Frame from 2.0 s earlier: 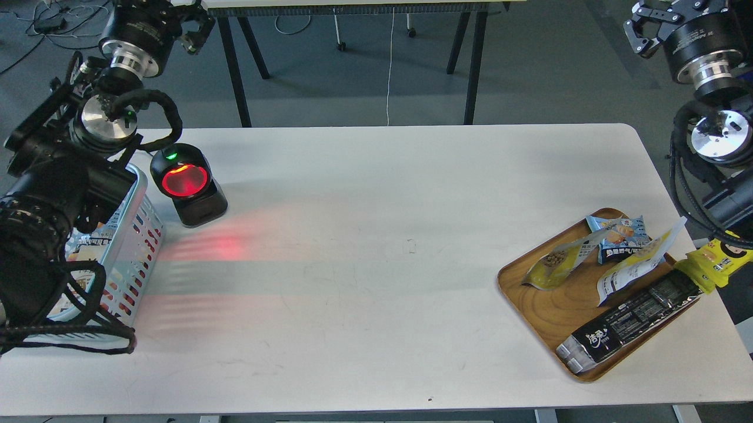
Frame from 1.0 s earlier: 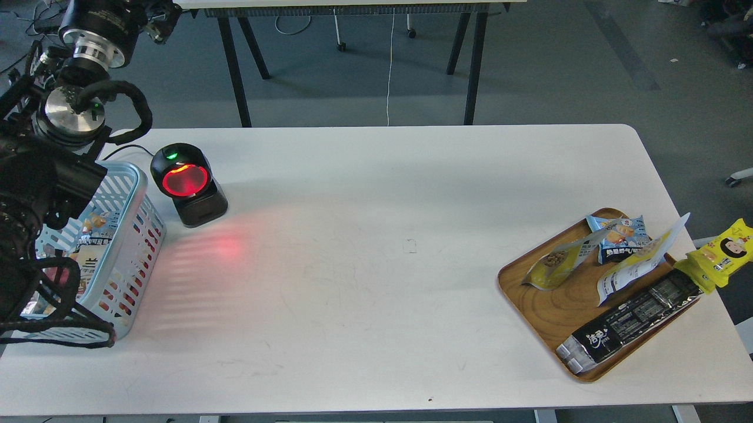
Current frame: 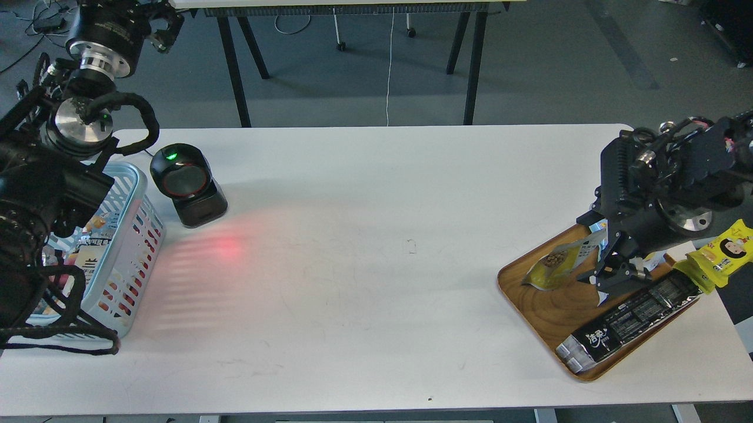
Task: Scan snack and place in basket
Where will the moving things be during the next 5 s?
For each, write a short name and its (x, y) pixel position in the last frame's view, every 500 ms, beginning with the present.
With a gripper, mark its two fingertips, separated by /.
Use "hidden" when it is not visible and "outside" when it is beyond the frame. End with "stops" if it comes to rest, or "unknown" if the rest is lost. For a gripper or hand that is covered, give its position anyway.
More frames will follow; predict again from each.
yellow and white snack pouch: (564, 260) (562, 262) (518, 209) (449, 221) (379, 232) (368, 238) stops
robot's left gripper: outside outside outside outside outside outside outside outside outside/(364, 15) (411, 194)/(381, 152) (387, 238)/(375, 213)
robot's right gripper: (584, 272)/(585, 223) (572, 251)/(572, 251) (535, 201)/(535, 201) (422, 189)/(422, 189) (380, 214)/(380, 213) (372, 227)/(372, 214) (366, 174)/(377, 130) outside outside (708, 6)/(647, 56) (709, 6)/(648, 55)

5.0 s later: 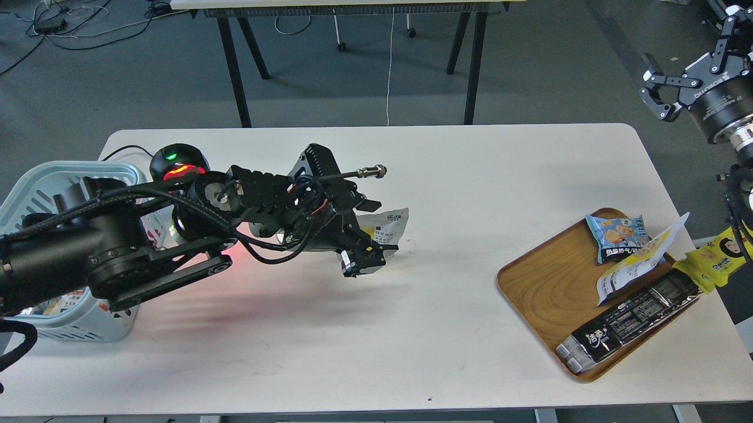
yellow and white snack pouch: (368, 239) (365, 237) (335, 226) (253, 212) (252, 210) (252, 214) (248, 213) (241, 205) (167, 150) (54, 144) (100, 201)
robot's left gripper: (387, 238)/(375, 214) (371, 223)/(371, 223) (328, 204)/(328, 204) (251, 194)/(251, 194) (252, 193)/(252, 193) (251, 195)/(251, 195) (248, 194)/(248, 194) (239, 186)/(239, 186) (158, 113)/(158, 113) (34, 129)/(32, 128) (96, 167)/(47, 135)
robot's right gripper: (709, 6)/(648, 55) (713, 5)/(652, 56) outside/(662, 49) outside/(663, 48) outside/(664, 47) outside/(669, 45) outside/(664, 50) outside/(671, 43) outside/(665, 45) (716, 2)/(658, 54) outside/(658, 48)

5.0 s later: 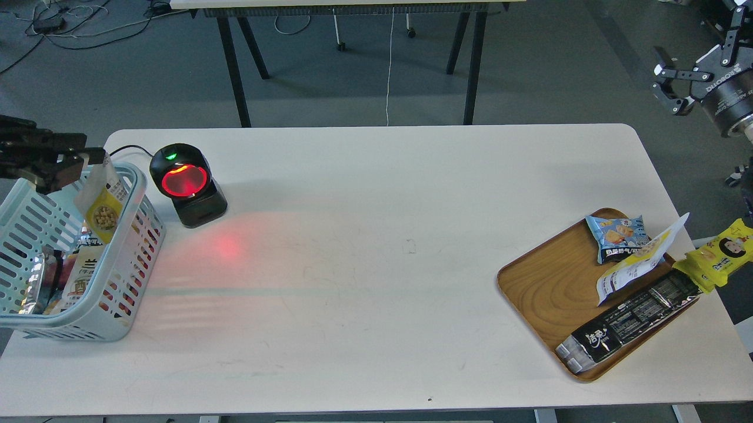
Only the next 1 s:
robot's left gripper: (98, 164)/(49, 133) outside/(137, 16) outside
robot's right gripper: outside/(658, 48) outside/(707, 10) outside/(672, 4)

